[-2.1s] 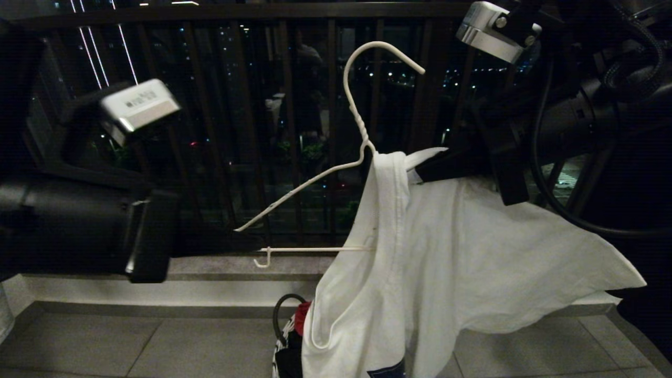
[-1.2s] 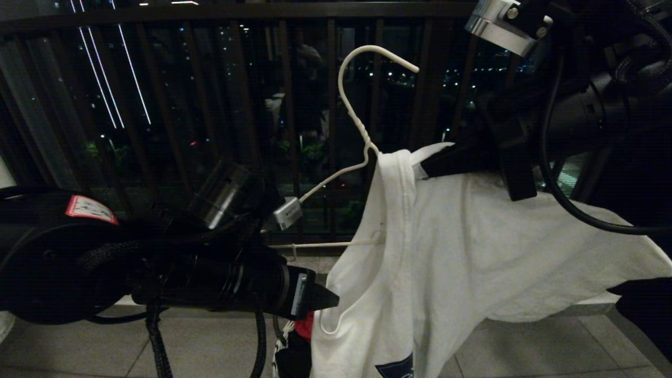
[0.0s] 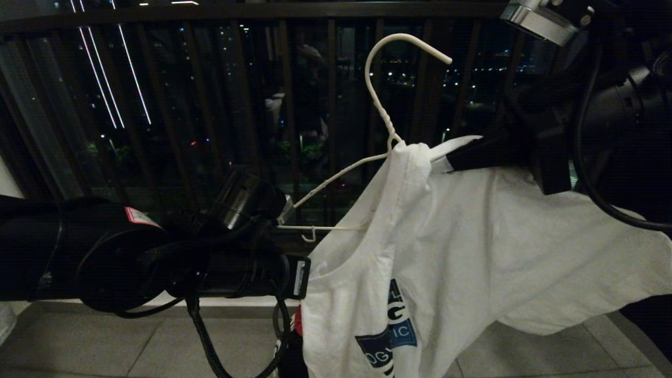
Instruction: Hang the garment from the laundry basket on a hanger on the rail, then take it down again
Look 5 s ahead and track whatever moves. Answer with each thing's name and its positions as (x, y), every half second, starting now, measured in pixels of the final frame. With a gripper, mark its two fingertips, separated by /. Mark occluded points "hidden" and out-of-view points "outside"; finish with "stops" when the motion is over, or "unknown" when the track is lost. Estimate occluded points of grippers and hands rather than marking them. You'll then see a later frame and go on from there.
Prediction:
white wire hanger: (397, 169) (420, 177) (429, 191) (427, 187) (427, 180) (428, 179) (430, 178) (429, 181) (420, 197) (409, 195) (398, 192)
white T-shirt with blue print: (460, 280) (466, 278) (462, 289) (460, 286) (464, 279) (463, 279) (461, 279) (458, 280) (446, 291) (435, 287) (424, 283)
robot's left gripper: (301, 273)/(303, 274) (297, 270)/(299, 270) (289, 265)/(290, 265) (285, 273)/(287, 273) (290, 278)/(292, 278) (299, 286)/(301, 286) (292, 276)/(293, 276) (278, 258)/(279, 258) (271, 245)/(272, 245) (280, 227)/(282, 228) (291, 185)/(293, 185)
robot's right gripper: (431, 166)/(431, 164) (449, 158)/(448, 156) (457, 175)/(457, 174) (456, 169)/(456, 167) (456, 157)/(455, 156) (445, 155)/(444, 154) (451, 155)/(451, 153) (459, 158)/(459, 157) (448, 179)/(448, 178) (426, 187)/(426, 186) (419, 171)/(419, 170)

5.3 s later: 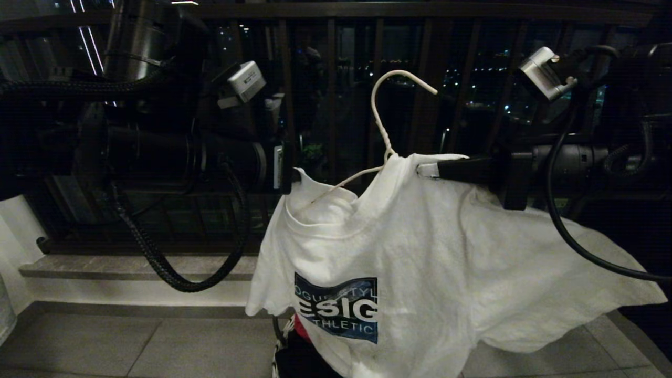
white T-shirt with blue print: (417, 280) (420, 274) (419, 272) (415, 266) (405, 266) (403, 266) (401, 267) (400, 269) (400, 271) (403, 274) (413, 278)
robot's left gripper: (299, 172)/(301, 172) (317, 157)/(319, 157) (350, 148)/(352, 148) (378, 147)/(380, 146) (378, 134)/(381, 133) (370, 131)/(372, 130) (370, 132)/(372, 131) (368, 136)/(371, 135) (347, 148)/(389, 141) (333, 151)/(393, 144) (310, 132)/(375, 118)

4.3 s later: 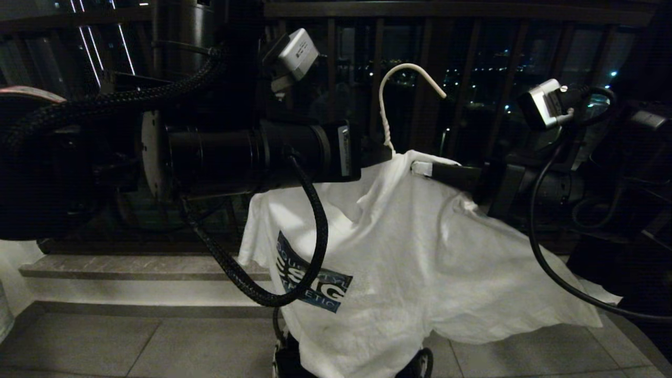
white T-shirt with blue print: (400, 272) (410, 277) (420, 282) (424, 283) (424, 283) (424, 283) (424, 283) (425, 283) stops
robot's left gripper: (337, 154)/(392, 148) (321, 140)/(386, 128) (280, 127)/(338, 111) (287, 182)/(298, 180) (296, 248)/(307, 247) (298, 252)/(334, 249) (294, 262)/(339, 259) (287, 267)/(337, 265) (278, 258)/(330, 254) (280, 265)/(332, 263) (287, 258)/(337, 257)
robot's right gripper: (414, 169)/(414, 168) (415, 167)/(415, 167) (416, 166)/(417, 166) (416, 166)/(416, 165) (416, 166)/(416, 165) (416, 166)/(417, 165) (417, 165)/(417, 165) (418, 164)/(418, 164) (419, 163)/(419, 163) (420, 161)/(420, 161) (423, 158)/(423, 158)

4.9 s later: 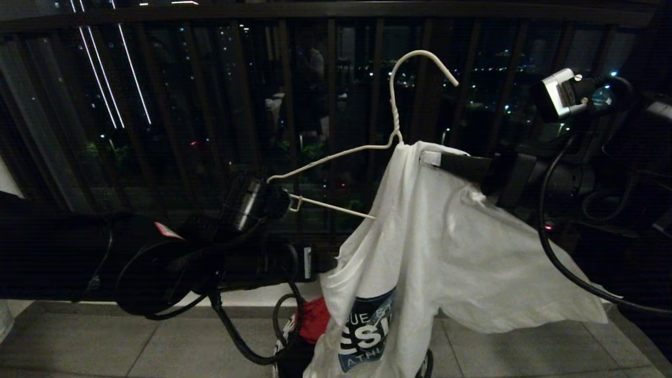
white wire hanger: (393, 178) (395, 177) (394, 178) (383, 196) (371, 217) (363, 232) (358, 255) (354, 278) (356, 288) (358, 292) (345, 313)
white T-shirt with blue print: (428, 279) (429, 278) (417, 277) (399, 283) (380, 289) (371, 299) (364, 317) (358, 335) (357, 343) (358, 346) (346, 352)
robot's left gripper: (285, 261)/(336, 259) (295, 264)/(332, 264) (288, 246)/(290, 246) (257, 226)/(259, 226) (250, 218)/(252, 218) (250, 216)/(252, 215) (256, 228)/(258, 228) (261, 242)/(263, 243) (266, 243)/(268, 243) stops
robot's right gripper: (423, 158)/(423, 158) (425, 157)/(425, 156) (425, 158)/(425, 158) (427, 157)/(427, 156) (425, 158)/(425, 158) (418, 171)/(418, 171) (402, 199)/(402, 199) (388, 232)/(389, 232) (398, 248)/(399, 248) (414, 256)/(416, 256) (413, 262)/(429, 253)

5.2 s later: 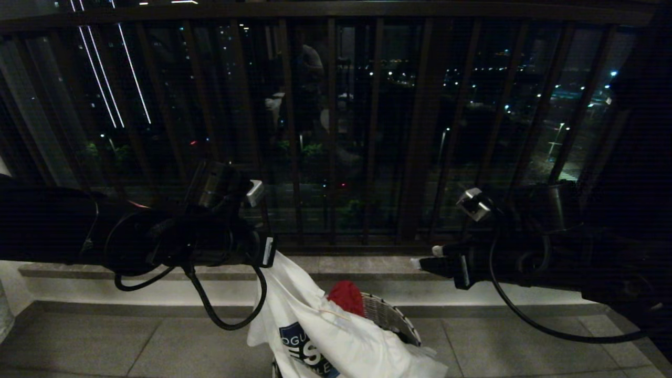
white wire hanger: (336, 329) (336, 330) (336, 330) (336, 330) (336, 329) (334, 327) (333, 325) (330, 322) (329, 317) (328, 304) (327, 282)
white T-shirt with blue print: (336, 356) (336, 357) (336, 357) (336, 357) (336, 357) (334, 356) (333, 354) (330, 352) (330, 350) (332, 345) (330, 336)
robot's left gripper: (268, 245)/(270, 245) (269, 246)/(271, 246) (270, 244)/(271, 244) (270, 244)/(272, 244) (269, 242)/(271, 242) (268, 239)/(270, 239) (271, 238)/(273, 239) (269, 235)/(271, 235) (268, 233)/(270, 234) (269, 231)/(271, 231) (270, 226)/(271, 226)
robot's right gripper: (413, 265)/(434, 253) (402, 282)/(418, 269) (376, 303)/(377, 303) (344, 328)/(368, 301) (336, 326)/(369, 290) (339, 313)/(374, 274) (340, 299)/(374, 261) (337, 288)/(372, 251) (343, 277)/(364, 255) (353, 252)/(355, 250) (359, 223)/(361, 221)

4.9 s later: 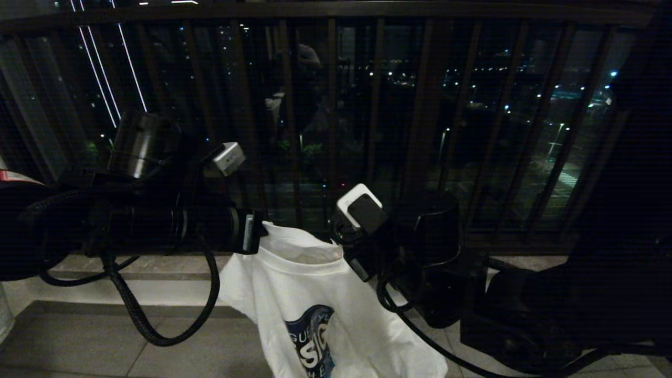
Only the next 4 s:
white wire hanger: (327, 283) (328, 270) (324, 264) (324, 263) (326, 261) (329, 260) (331, 258) (326, 261) (318, 265)
robot's left gripper: (269, 226)/(271, 227) (276, 223)/(278, 223) (278, 205)/(279, 205) (277, 209)/(280, 209) (251, 217)/(282, 217) (224, 203)/(270, 205) (226, 199)/(250, 200) (244, 211)/(246, 211) (225, 211)/(227, 211)
robot's right gripper: (358, 226)/(360, 224) (360, 206)/(362, 204) (354, 202)/(357, 200) (354, 202)/(356, 200) (356, 203)/(358, 201) (361, 201)/(364, 199) (361, 197)/(364, 195) (354, 189)/(357, 187) (339, 198)/(341, 195)

